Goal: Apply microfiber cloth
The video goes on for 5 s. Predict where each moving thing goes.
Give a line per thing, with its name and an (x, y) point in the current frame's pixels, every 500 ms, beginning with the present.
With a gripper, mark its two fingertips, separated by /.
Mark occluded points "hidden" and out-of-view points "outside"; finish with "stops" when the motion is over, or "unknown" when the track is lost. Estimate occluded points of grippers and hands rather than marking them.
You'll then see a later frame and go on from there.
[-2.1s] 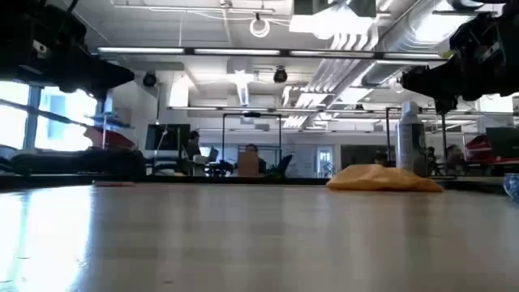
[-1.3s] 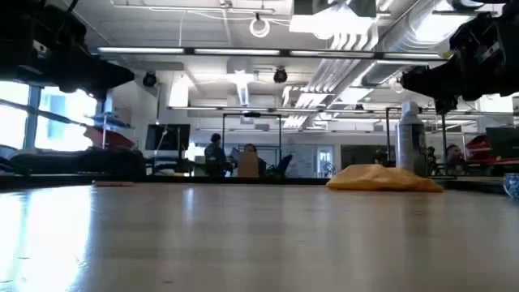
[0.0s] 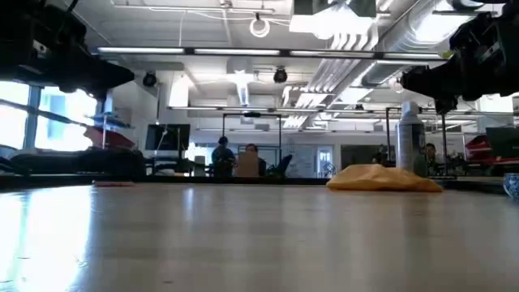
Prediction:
left gripper: (134, 75)/(134, 78) (134, 75)/(134, 78) (134, 75)/(134, 78) (134, 75)/(134, 78) (134, 75)/(134, 78) (133, 72)/(133, 75) (131, 66)/(133, 71) stops
right gripper: (401, 76)/(401, 84) (397, 71)/(396, 78) (392, 65)/(392, 72) (387, 60)/(388, 66) (321, 42)/(323, 48) (290, 25)/(293, 31) (282, 10)/(286, 15) (277, 0)/(281, 6) (277, 1)/(281, 7) (276, 3)/(280, 10) (272, 8)/(275, 14)

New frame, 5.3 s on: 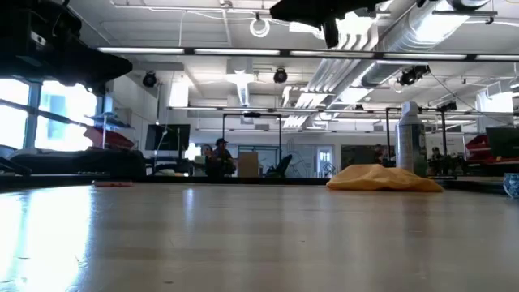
orange microfiber cloth: (383, 178) (383, 178) (383, 178) (383, 180) (372, 181) (327, 170) (252, 154) (179, 168) (153, 174) (151, 176) (152, 178)
left gripper: (131, 63)/(132, 68) (131, 63)/(132, 68) (131, 63)/(132, 68) (125, 35)/(129, 44) outside outside (132, 16)/(137, 25) (138, 40)/(143, 50) (144, 51)/(149, 60) (139, 59)/(148, 76) (131, 67)/(145, 93)
right gripper: (269, 11)/(272, 17) (327, 86)/(332, 91) (359, 142)/(381, 144) (369, 170)/(391, 170) (367, 180)/(379, 181) (327, 162)/(332, 165) (264, 137)/(267, 143) (199, 158)/(202, 164) (178, 170)/(183, 176) (177, 158)/(182, 166) (178, 142)/(184, 152)

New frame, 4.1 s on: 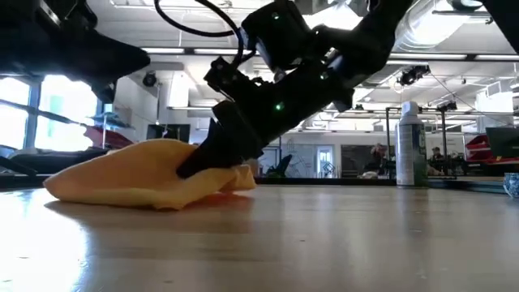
orange microfiber cloth: (150, 174) (151, 177) (152, 179) (152, 179) (152, 179) (153, 179) (155, 180) (157, 180) (159, 181) (110, 180) (97, 180)
left gripper: (146, 53)/(150, 62) (138, 61)/(147, 79) (130, 69)/(145, 96) (140, 100)/(140, 122) (144, 149)/(124, 152) (148, 161)/(125, 166) (179, 154)/(153, 169) (209, 148)/(180, 173) (209, 152)/(173, 177) (165, 165)/(132, 179) (185, 140)/(163, 150)
right gripper: (176, 171)/(181, 178) (177, 155)/(183, 164) (178, 139)/(185, 150) (183, 122)/(188, 129) (189, 121)/(193, 127) (197, 124)/(200, 132) (223, 121)/(224, 136) (250, 118)/(247, 140) (261, 125)/(260, 148) (258, 132)/(258, 152) (253, 130)/(257, 153)

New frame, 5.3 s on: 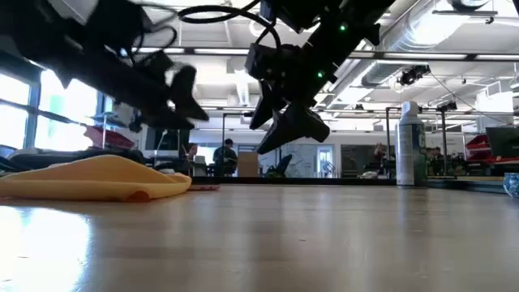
pink smartphone: (196, 187) (196, 187) (209, 188) (223, 189) (248, 191) (280, 193) (279, 191) (280, 186) (282, 176) (287, 146) (313, 87)
left gripper: (208, 119)/(194, 127) (214, 174)/(206, 183) (220, 151)/(206, 156) (229, 142)/(212, 145) (251, 167)/(235, 178) (256, 139)/(241, 151) (252, 166)/(249, 178) (250, 182)/(252, 194) (249, 182)/(248, 193) (248, 177)/(246, 187) (257, 159)/(256, 165)
right gripper: (251, 128)/(258, 153) (285, 127)/(298, 157) (291, 143)/(304, 170) (297, 157)/(311, 181) (301, 161)/(319, 187) (294, 166)/(323, 196) (278, 164)/(310, 200) (263, 157)/(293, 196) (259, 154)/(276, 184) (270, 134)/(274, 150) (294, 72)/(296, 84)

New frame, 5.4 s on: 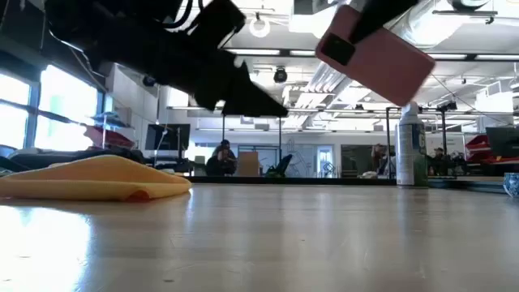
pink smartphone: (375, 55) (344, 43) (315, 39) (293, 49) (289, 45) (288, 42) (276, 39) (250, 35) (239, 38) (240, 41) (239, 42)
left gripper: (287, 110)/(286, 115) (280, 54)/(282, 67) (275, 9)/(279, 28) (276, 2)/(281, 17) (280, 1)/(281, 14) (286, 1)/(283, 14) (278, 2)/(274, 10) (253, 0)/(250, 7) (242, 2)/(239, 8) stops
right gripper: (349, 34)/(352, 42) (326, 17)/(329, 24) (302, 9)/(305, 14) (282, 16)/(284, 21) (279, 11)/(282, 17) (279, 9)/(282, 15) (294, 9)/(299, 18) (332, 19)/(342, 30) (376, 53)/(391, 55) (401, 93)/(418, 89) (400, 104)/(418, 103)

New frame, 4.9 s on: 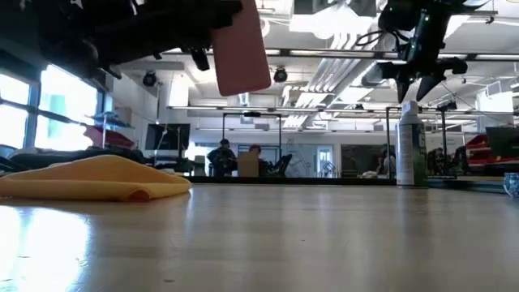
pink smartphone: (239, 42) (239, 42) (239, 43) (239, 49) (239, 73) (236, 84) (235, 88) (234, 91) stops
spray can: (411, 146) (411, 146) (412, 146) (412, 142) (390, 124) (368, 116) (372, 115) (376, 114) (377, 113) (370, 110) (363, 106)
left gripper: (242, 5)/(240, 11) (242, 5)/(240, 11) (243, 6)/(241, 11) (245, 12)/(242, 17) (246, 35)/(244, 40) (246, 48)/(243, 54) (245, 52)/(242, 58) (244, 57)/(242, 62) stops
right gripper: (400, 103)/(418, 101) (401, 109)/(420, 110) (404, 111)/(417, 109) (401, 104)/(412, 100) (384, 72)/(399, 71) (365, 49)/(382, 49) (362, 36)/(380, 34) (359, 23)/(379, 19) (357, 13)/(377, 7) outside outside

